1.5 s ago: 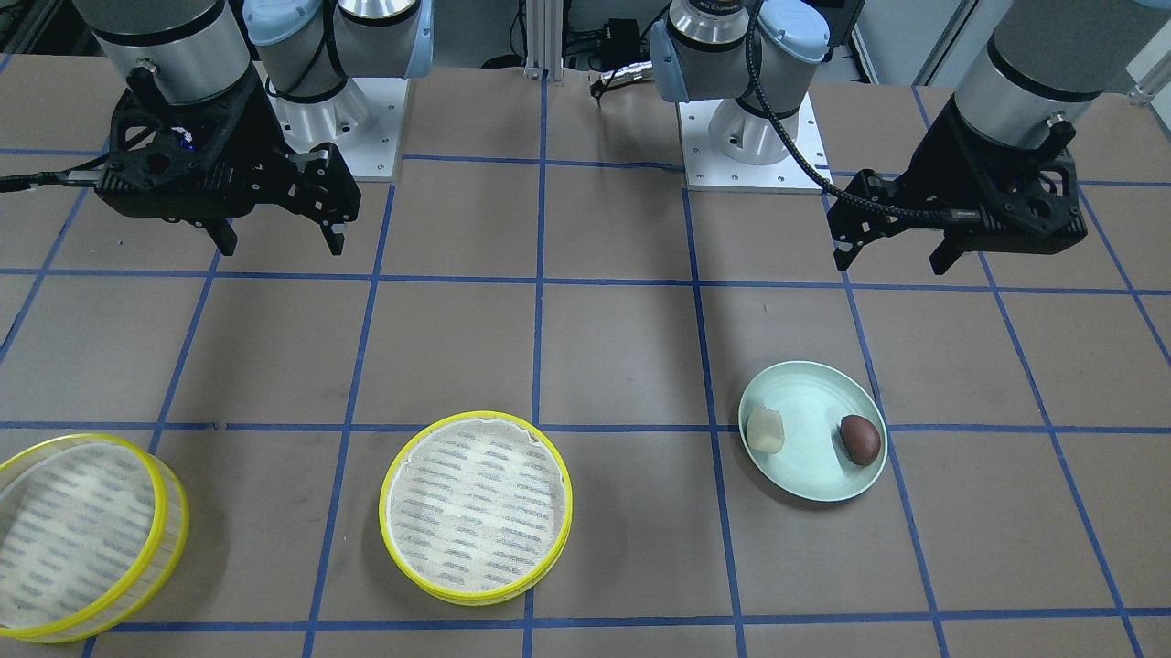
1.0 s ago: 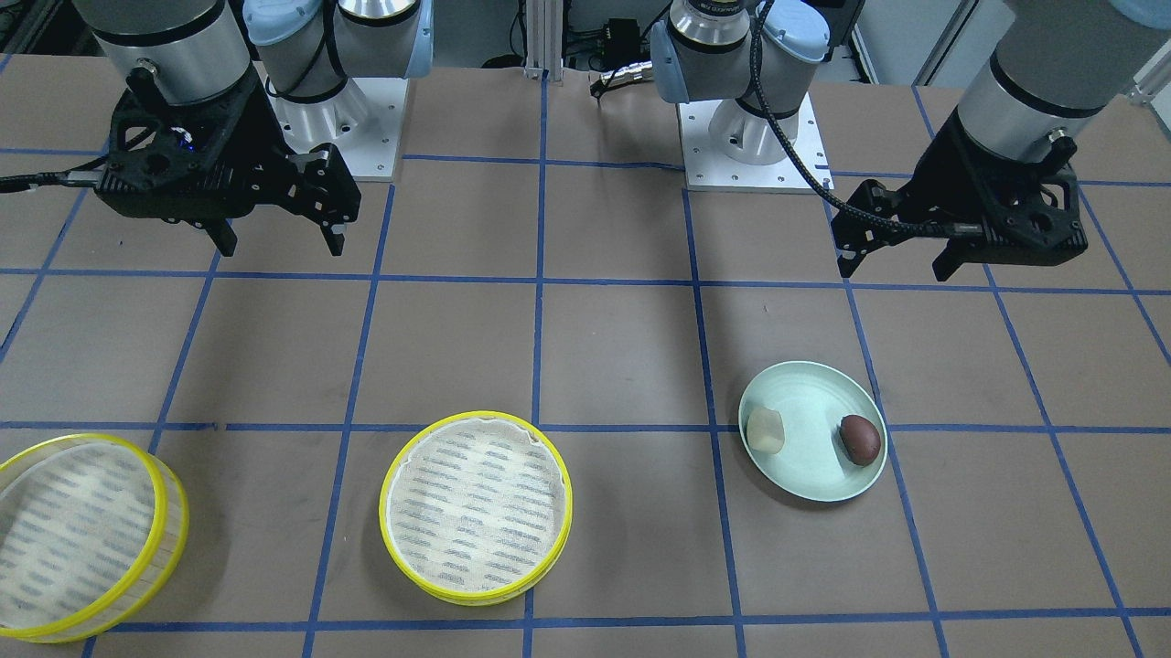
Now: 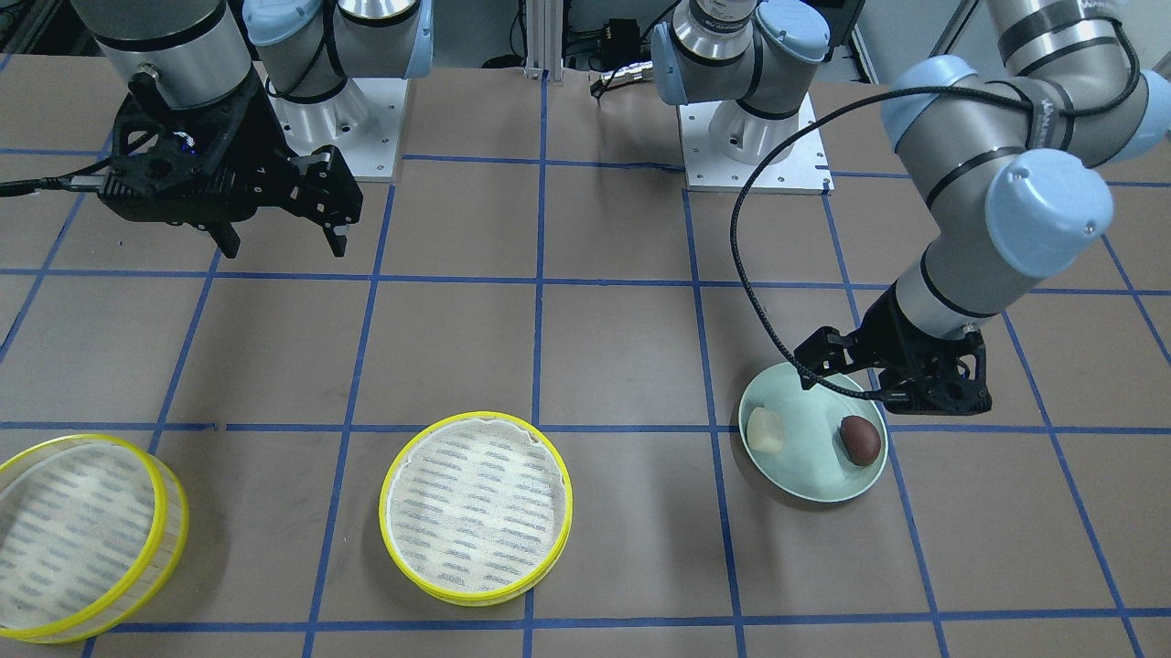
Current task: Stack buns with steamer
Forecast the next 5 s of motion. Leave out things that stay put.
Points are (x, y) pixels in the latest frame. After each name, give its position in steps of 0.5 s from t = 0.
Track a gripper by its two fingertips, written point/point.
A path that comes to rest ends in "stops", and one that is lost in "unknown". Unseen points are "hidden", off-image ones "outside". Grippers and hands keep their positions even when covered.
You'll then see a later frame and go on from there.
white bun: (765, 430) (765, 430) (765, 430) (767, 439) (772, 459) (755, 478) (658, 492) (561, 506) (522, 512) (510, 515) (510, 515)
robot's left gripper: (870, 392)/(801, 389) (828, 433)/(768, 428) (794, 454)/(743, 448) (776, 458)/(755, 456) (795, 476)/(789, 475) (716, 492)/(712, 492) (579, 507)/(574, 506) (536, 523)/(531, 523) (558, 517)/(504, 516) (619, 520)/(548, 520) (824, 480)/(749, 486)
robot's right gripper: (339, 245)/(239, 244) (338, 245)/(239, 243) (336, 245)/(236, 244) (286, 270)/(183, 268) (96, 332)/outside outside outside outside outside outside outside

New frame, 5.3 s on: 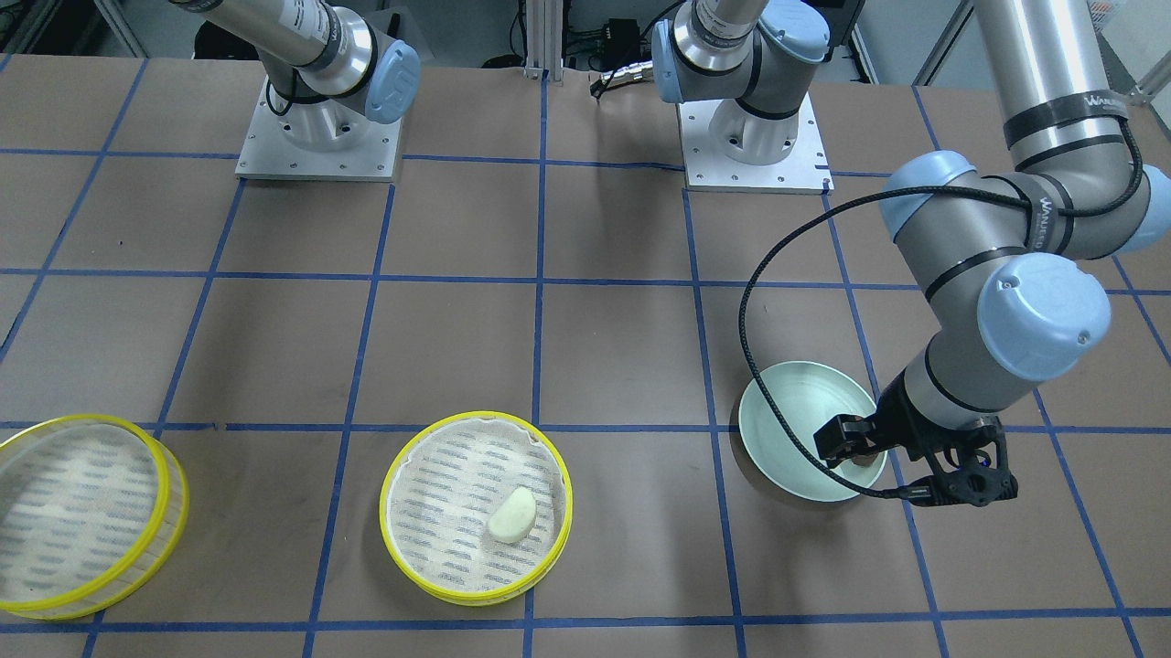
brown bun: (858, 439) (858, 439) (859, 439) (875, 445) (891, 451) (907, 457) (921, 431) (920, 424) (916, 422) stops
yellow-rimmed steamer tray: (71, 517) (100, 508) (131, 499) (228, 503) (324, 507) (420, 512) (443, 512) (453, 507) (462, 500) (469, 495) (472, 495)
robot's left gripper: (895, 461)/(822, 467) (908, 451)/(841, 460) (888, 452)/(827, 461) (869, 447)/(825, 456) (852, 455)/(846, 456) (898, 459)/(891, 461) (925, 432)/(919, 434) (919, 424)/(913, 425) (915, 422)/(908, 423) stops
robot's right gripper: outside outside (10, 499)/(2, 499) (180, 506)/(173, 506) (268, 506)/(261, 506) (318, 499)/(310, 498) (341, 494)/(334, 493) (358, 489)/(351, 488) (366, 482)/(359, 480) (371, 479)/(365, 478) (376, 479)/(363, 476)

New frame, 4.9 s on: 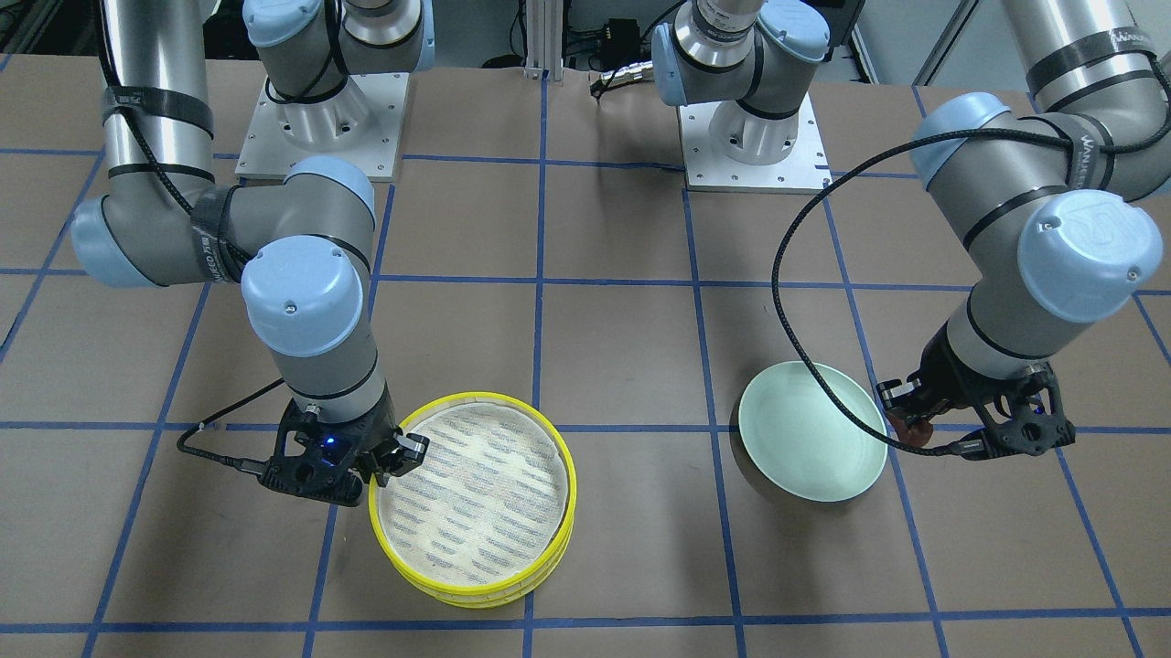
brown bun: (909, 422) (909, 422) (902, 422) (774, 442) (615, 468) (588, 477) (562, 485) (542, 493) stops
robot's left gripper: (908, 424)/(902, 425) (907, 425)/(901, 426) (903, 424)/(897, 425) (773, 448)/(766, 449) (623, 464)/(617, 464) (557, 482)/(551, 481) (532, 493)/(525, 493) (561, 485)/(499, 487) (556, 476)/(487, 478) (652, 488)/(578, 490) (882, 430)/(805, 434)
robot's right gripper: (375, 479)/(364, 477) (392, 478)/(332, 467) (352, 382)/(260, 377) (376, 232)/(284, 242) (349, 200)/(255, 205) (342, 200)/(248, 204) (342, 202)/(248, 206) (344, 202)/(250, 207) (343, 202)/(249, 207) (319, 222)/(219, 222) (319, 232)/(218, 231)

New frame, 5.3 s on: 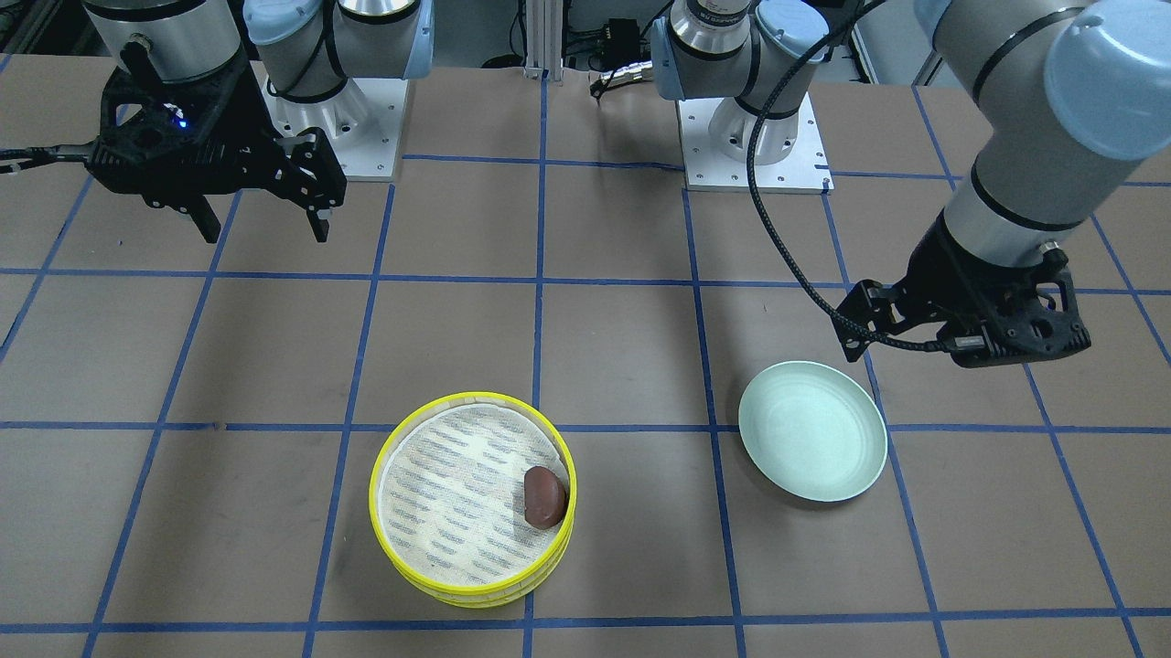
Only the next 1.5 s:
robot's left gripper: (933, 351)/(850, 359) (915, 296)/(832, 301) (898, 285)/(817, 288) (899, 283)/(818, 286)

